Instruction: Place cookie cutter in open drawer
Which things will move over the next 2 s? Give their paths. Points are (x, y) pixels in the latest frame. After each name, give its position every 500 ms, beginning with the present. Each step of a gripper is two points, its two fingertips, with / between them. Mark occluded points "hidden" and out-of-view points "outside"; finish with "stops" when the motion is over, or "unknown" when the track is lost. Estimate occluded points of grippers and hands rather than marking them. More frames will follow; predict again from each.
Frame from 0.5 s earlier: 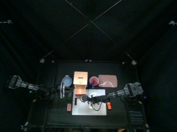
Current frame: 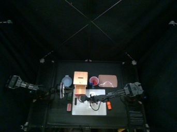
metal cookie cutter: (91, 100) (87, 94) (82, 88) (82, 89) (82, 90)
right gripper: (90, 98)/(90, 103) (86, 92)/(85, 97) (81, 86)/(81, 91) (81, 87)/(81, 92) (81, 87)/(81, 92)

